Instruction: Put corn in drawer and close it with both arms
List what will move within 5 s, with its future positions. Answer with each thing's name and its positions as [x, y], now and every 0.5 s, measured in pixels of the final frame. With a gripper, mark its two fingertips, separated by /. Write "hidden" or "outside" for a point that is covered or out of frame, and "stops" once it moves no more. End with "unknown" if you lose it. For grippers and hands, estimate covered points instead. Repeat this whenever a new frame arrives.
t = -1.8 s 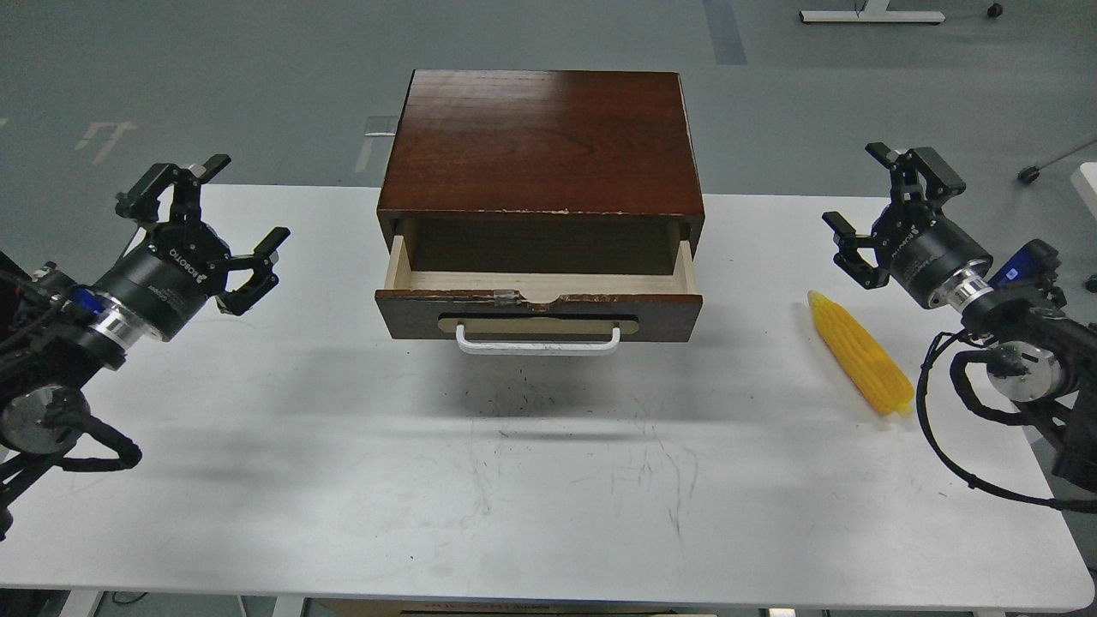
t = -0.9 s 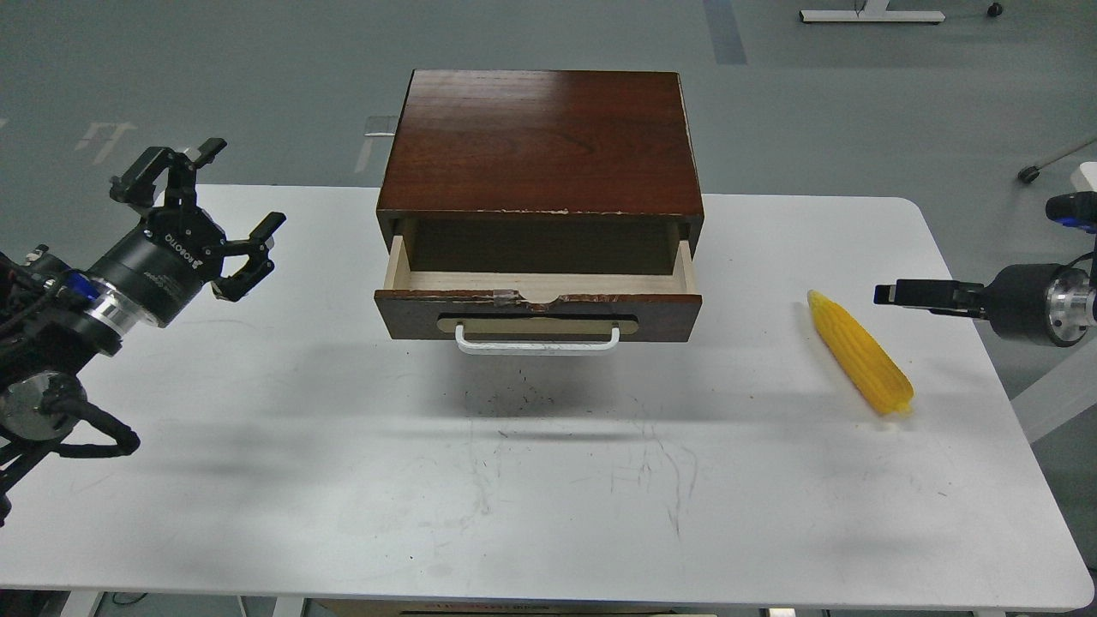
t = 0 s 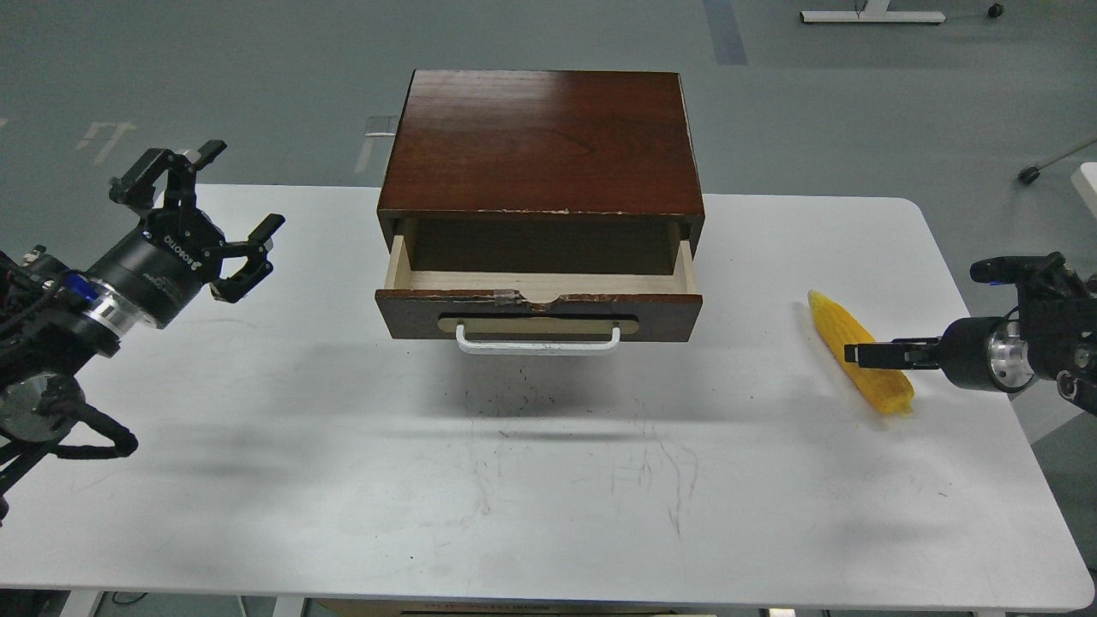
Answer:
yellow corn cob: [860, 353] [859, 333] [814, 194] [633, 124] [520, 189] [533, 227] [551, 268] [558, 269] stops
robot's left gripper: [208, 138]/[268, 205] [209, 138]/[268, 206] [204, 134]/[264, 202] [192, 128]/[253, 197] [176, 124]/[239, 194] [176, 125]/[238, 195] [178, 130]/[239, 199] [177, 129]/[239, 198] [183, 129]/[245, 198] [204, 138]/[265, 206] [212, 147]/[269, 214]
robot's right gripper: [850, 354]/[892, 353] [859, 366]/[871, 366] [839, 215]/[851, 213] [612, 121]/[623, 110] [553, 228]/[557, 212] [563, 274]/[569, 250] [568, 292]/[579, 245] [541, 251]/[558, 191] [649, 55]/[700, 62] [852, 115]/[837, 179] [881, 159]/[839, 223]

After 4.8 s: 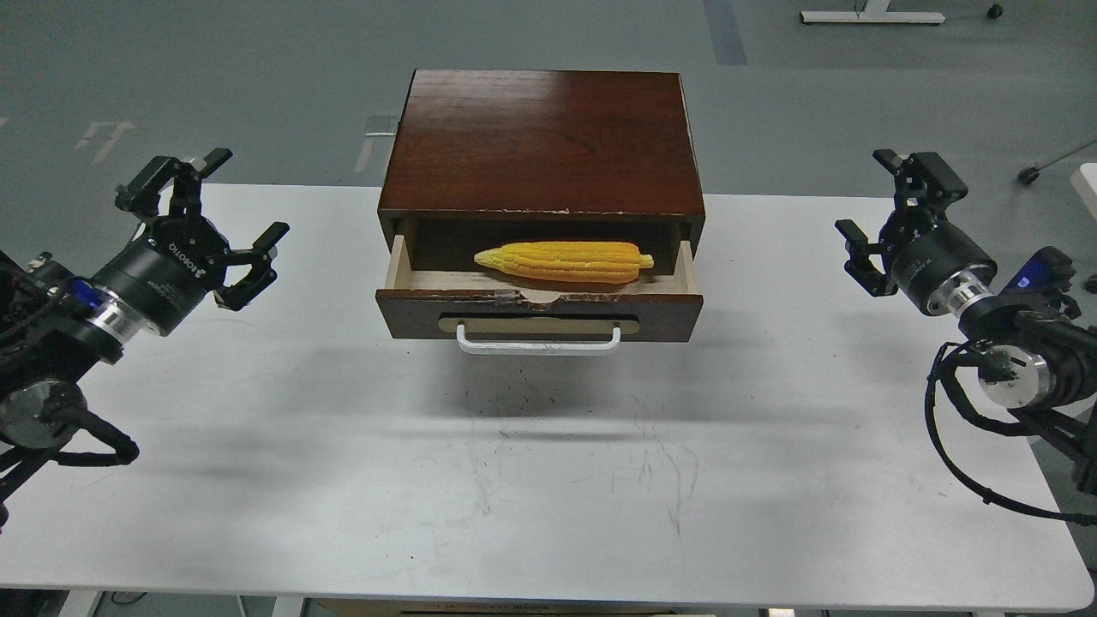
yellow corn cob: [564, 262] [564, 262] [564, 262] [564, 262] [564, 262] [564, 262] [563, 258] [560, 243] [559, 222] stops
wooden drawer with white handle: [538, 288] [538, 288] [538, 288] [538, 288] [538, 288] [538, 288] [537, 284] [535, 270] [538, 261] stops
robot's left gripper: [214, 146]/[273, 213] [199, 74]/[242, 150] [495, 186]/[477, 189] [599, 419]/[585, 397] [565, 413]/[565, 413] [526, 364]/[526, 364] [520, 348]/[520, 348] [503, 322]/[503, 322] [497, 303]/[497, 303] stops
robot's right gripper: [880, 155]/[842, 219] [879, 162]/[838, 225] [877, 173]/[838, 235] [883, 175]/[843, 238] [881, 182]/[842, 245] [873, 193]/[836, 255] [870, 196]/[834, 258] [870, 201]/[834, 262] stops

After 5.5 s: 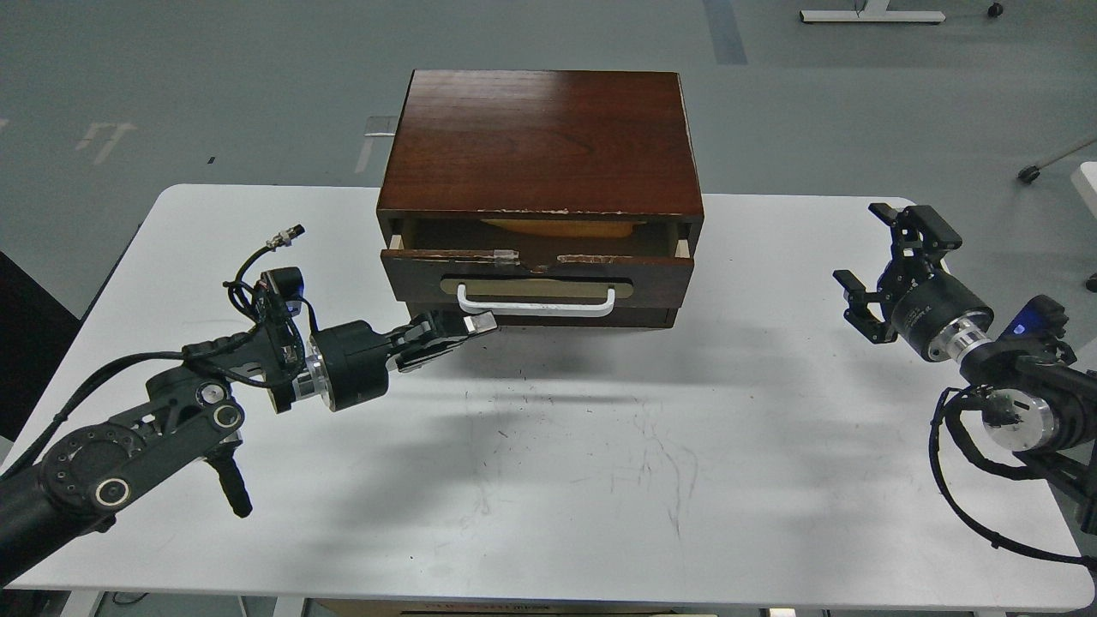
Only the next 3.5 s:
wooden drawer with white handle: [538, 257] [538, 250] [538, 241] [540, 237] stops
robot's left gripper: [493, 311]/[493, 311] [485, 300]/[485, 300] [469, 282]/[469, 282] [466, 276]/[466, 276] [476, 266]/[476, 266] [472, 264]/[472, 264] [451, 273]/[435, 309] [242, 149]/[296, 219]

